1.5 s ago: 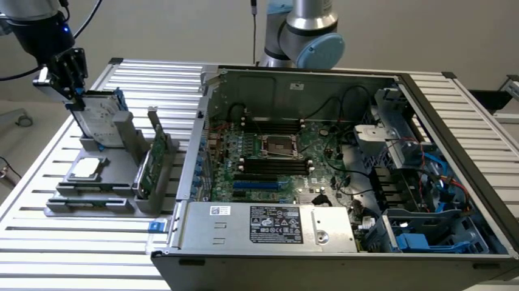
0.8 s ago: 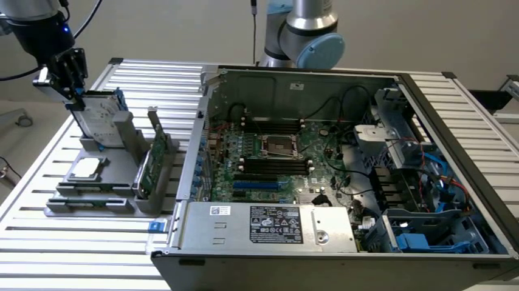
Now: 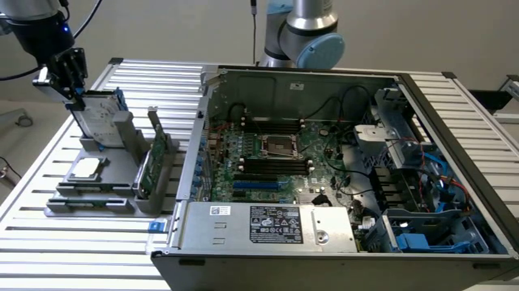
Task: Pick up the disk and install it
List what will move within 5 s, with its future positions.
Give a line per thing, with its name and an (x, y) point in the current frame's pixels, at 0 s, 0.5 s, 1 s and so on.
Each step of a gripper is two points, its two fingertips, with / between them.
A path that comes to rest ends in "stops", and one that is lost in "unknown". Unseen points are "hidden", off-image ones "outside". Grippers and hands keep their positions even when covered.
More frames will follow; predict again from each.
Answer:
hard disk in blue caddy: (105, 120) (101, 112) (96, 104) (92, 96) (87, 86) (83, 75) (85, 66) (93, 58) (102, 50) (111, 43) (123, 42)
gripper: (84, 103)/(79, 110) (80, 96)/(75, 103) (75, 87)/(70, 93) (70, 76)/(64, 83) (65, 65)/(59, 72) (60, 54)/(54, 60) (60, 42)/(53, 48) (67, 33)/(61, 39) (76, 25)/(70, 30) (86, 18)/(80, 23) (99, 15)/(93, 20)

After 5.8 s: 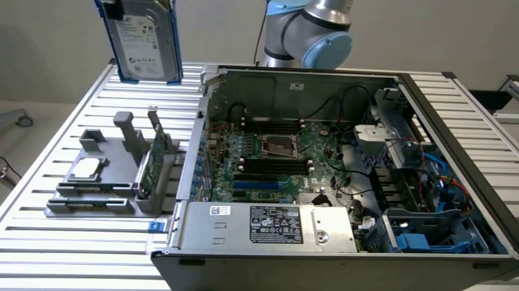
hard disk in blue caddy: (144, 40) (157, 40) (170, 40) (183, 40) (196, 40) (210, 41) (223, 43) (237, 44) (251, 45) (265, 46) (279, 47)
gripper: (121, 14)/(116, 19) (135, 13)/(131, 19) (149, 13)/(145, 18) (163, 12)/(160, 17) (176, 12)/(173, 18) (189, 15)/(187, 20) (203, 17)/(201, 23) (217, 19)/(216, 25) (231, 20)/(231, 26) (246, 21)/(247, 27) (261, 22)/(262, 28)

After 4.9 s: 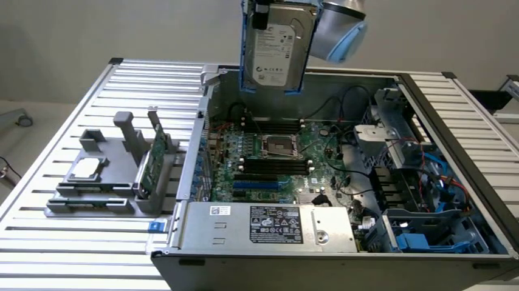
hard disk in blue caddy: (277, 47) (287, 49) (297, 51) (308, 54) (318, 57) (328, 61) (338, 68) (346, 76) (354, 84) (363, 93) (373, 102)
gripper: (258, 22)/(259, 28) (271, 23)/(272, 30) (281, 25)/(283, 32) (291, 28)/(293, 35) (301, 32)/(303, 39) (310, 36)/(314, 43) (319, 42)/(323, 50) (326, 49)/(330, 58) (334, 57)/(339, 66) (343, 66)/(348, 75) (353, 75)/(358, 85)

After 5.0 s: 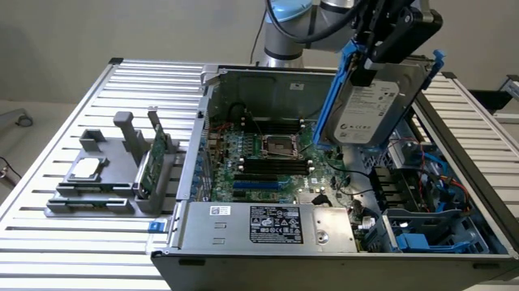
hard disk in blue caddy: (373, 102) (384, 113) (396, 125) (411, 138) (424, 149) (435, 161) (439, 167) (447, 171) (457, 175) (463, 179) (469, 183)
gripper: (353, 75)/(358, 85) (363, 84)/(369, 96) (373, 94)/(381, 107) (388, 107)/(396, 121) (401, 118)/(411, 133) (415, 130)/(426, 147) (418, 135)/(429, 152) (430, 139)/(442, 156) (444, 142)/(458, 160) (448, 147)/(462, 165) (459, 152)/(473, 171)

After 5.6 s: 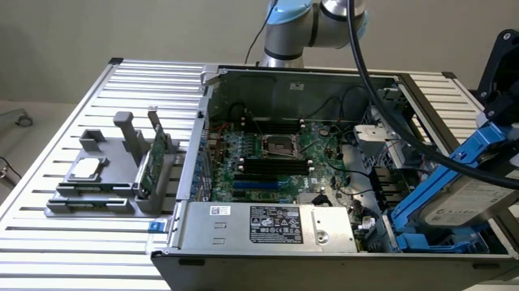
hard disk in blue caddy: (475, 188) (478, 189) (478, 188) (477, 187) (476, 185) (475, 184) (474, 183) (474, 181) (473, 179) stops
gripper: (469, 155)/(484, 175) (472, 157)/(487, 176) (472, 156)/(487, 176) (471, 155)/(486, 174) (470, 154)/(485, 173) (469, 152)/(484, 172) (469, 151)/(483, 170) (468, 150)/(482, 169) (467, 149)/(481, 168) stops

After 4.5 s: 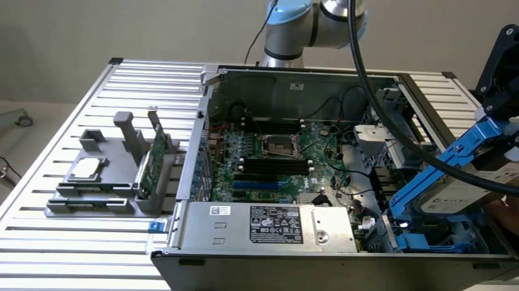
hard disk in blue caddy: (473, 178) (472, 176) (471, 175) (470, 173) (470, 172) (470, 171) (473, 171) (478, 174) (473, 178) (469, 182) (465, 187)
gripper: (466, 147)/(480, 167) (466, 146)/(479, 165) (465, 145)/(478, 164) (464, 144)/(477, 163) (464, 143)/(476, 162) (463, 142)/(476, 162) (467, 141)/(479, 160) (472, 145)/(484, 164) (463, 148)/(476, 167) (464, 154)/(477, 173) (459, 159)/(472, 178)

